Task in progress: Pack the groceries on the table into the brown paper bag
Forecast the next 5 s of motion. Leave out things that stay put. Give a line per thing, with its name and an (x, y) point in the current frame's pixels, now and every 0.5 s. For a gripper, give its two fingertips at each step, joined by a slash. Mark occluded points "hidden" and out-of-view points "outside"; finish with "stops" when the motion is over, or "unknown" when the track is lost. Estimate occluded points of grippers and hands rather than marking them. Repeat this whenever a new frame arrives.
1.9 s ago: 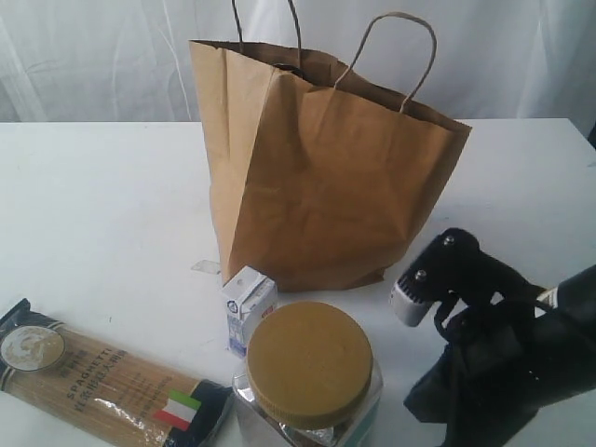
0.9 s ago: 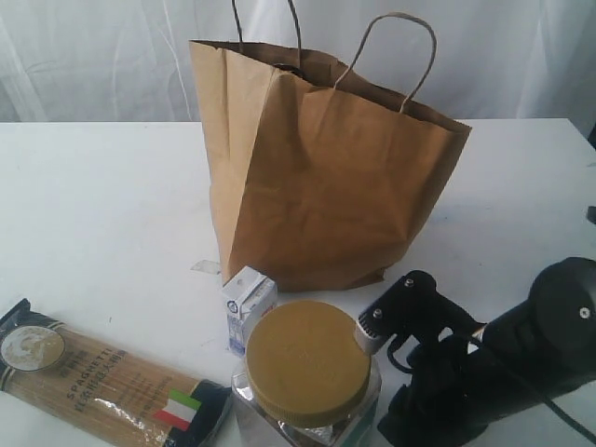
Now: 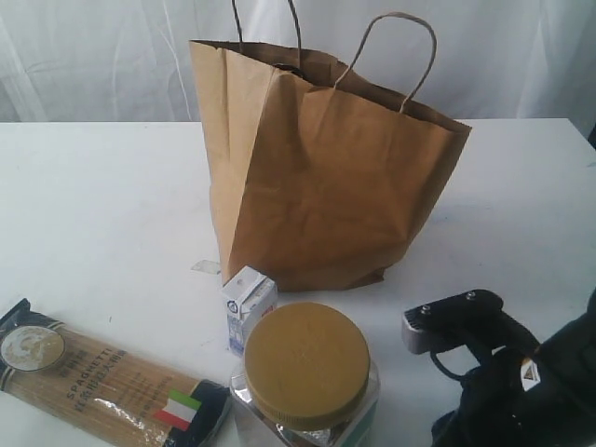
small white lump: hidden hidden hidden hidden hidden hidden (384, 28) (350, 63) hidden hidden hidden
robot's right gripper: outside outside outside (402, 439)/(410, 436) (500, 22)/(509, 23) outside (379, 14)/(382, 16) (346, 59)/(348, 60) (332, 67)/(341, 71) outside outside

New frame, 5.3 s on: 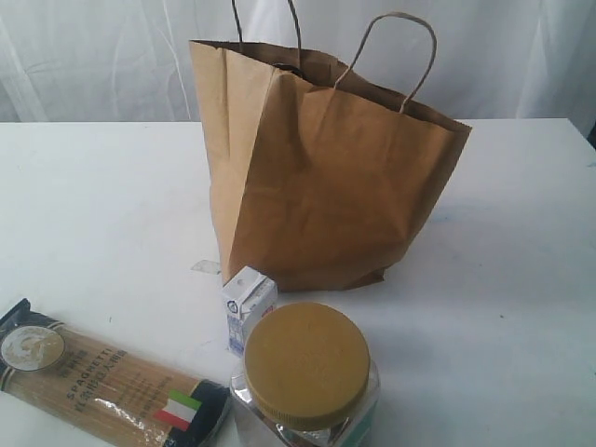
clear jar with gold lid: (305, 392) (305, 392) (305, 392) (305, 392) (305, 392) (305, 392) (305, 392) (326, 392) (373, 387) (403, 384) (403, 384)
robot's left gripper: outside outside outside outside (9, 190)/(13, 191) (131, 223)/(134, 225) (182, 324)/(184, 327) (262, 393)/(264, 397) (345, 316)/(347, 320) (301, 285)/(303, 288) (253, 307)/(255, 310)

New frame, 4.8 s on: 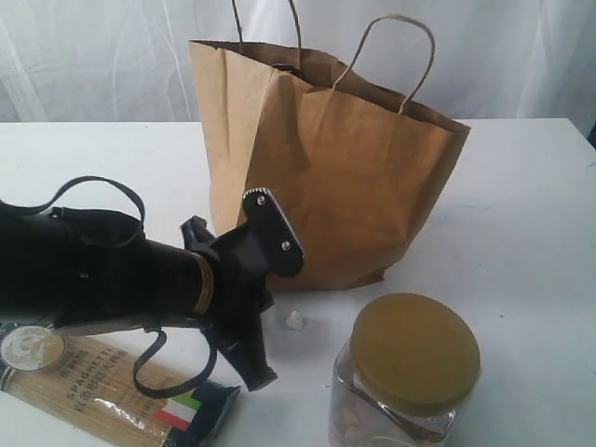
small blue and white milk carton: hidden hidden hidden (191, 290) (183, 285) (179, 287) stops
robot's left gripper: (273, 300)/(276, 303) (266, 308)/(268, 311) (272, 320)/(275, 323) (172, 342)/(175, 345) (235, 327)/(238, 329) (227, 302)/(236, 306) (230, 290)/(268, 304) (222, 312)/(259, 330) (238, 304)/(270, 318) (216, 290)/(230, 296) (291, 44)/(306, 54)

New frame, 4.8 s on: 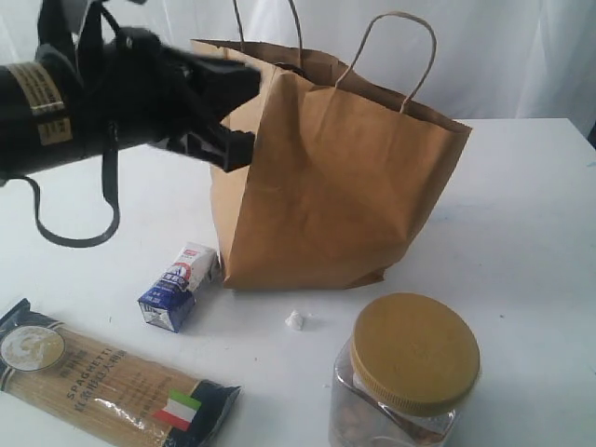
small white lump: (294, 320) (294, 320) (294, 320) (294, 320) (294, 320) (294, 320) (294, 320) hidden hidden (308, 30) hidden
robot's left gripper: (235, 99)/(250, 103) (330, 18)/(344, 24) (313, 48)/(357, 59) outside (282, 288)/(285, 290) (261, 299)/(292, 322) (270, 295)/(300, 315) (286, 299)/(313, 316) (275, 294)/(287, 302) (276, 129)/(290, 137) (314, 6)/(328, 15)

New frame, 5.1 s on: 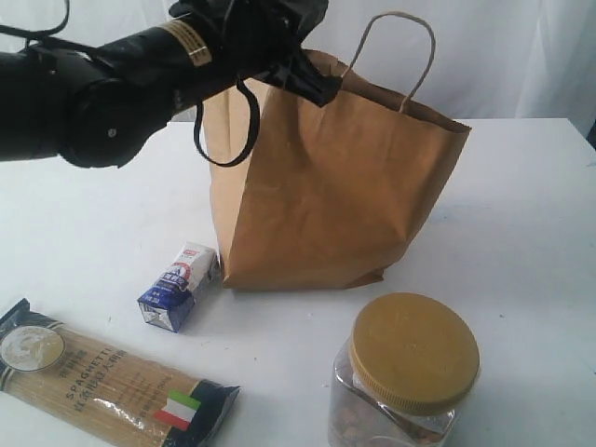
robot's left gripper: (315, 2)/(328, 9) (314, 45)/(343, 57) (297, 9)/(333, 23) outside (81, 152)/(86, 153) (18, 209)/(23, 210) outside outside/(2, 337) (52, 269)/(106, 296) (107, 273)/(161, 296) (160, 248)/(214, 280)

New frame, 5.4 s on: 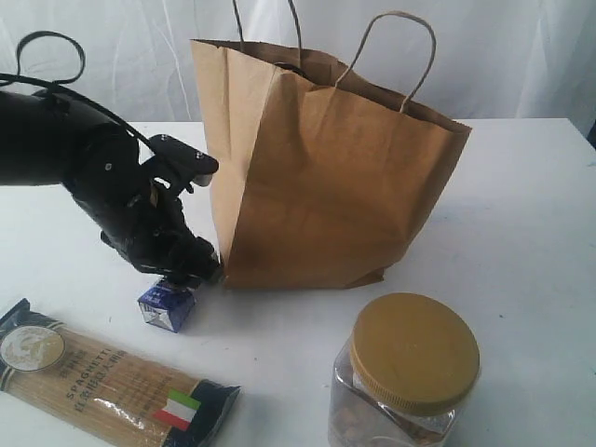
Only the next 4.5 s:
small blue and white milk carton: (179, 287) (171, 182) (193, 77) (279, 28) (285, 65) (301, 85) (320, 85) hidden hidden hidden
robot's left gripper: (153, 248)/(208, 269) (155, 272)/(196, 294) (174, 13)/(226, 23) (254, 16)/(300, 3) (249, 45)/(298, 37) (262, 36)/(312, 45) (313, 45)/(359, 58) (309, 48)/(362, 64) (303, 41)/(350, 58) outside

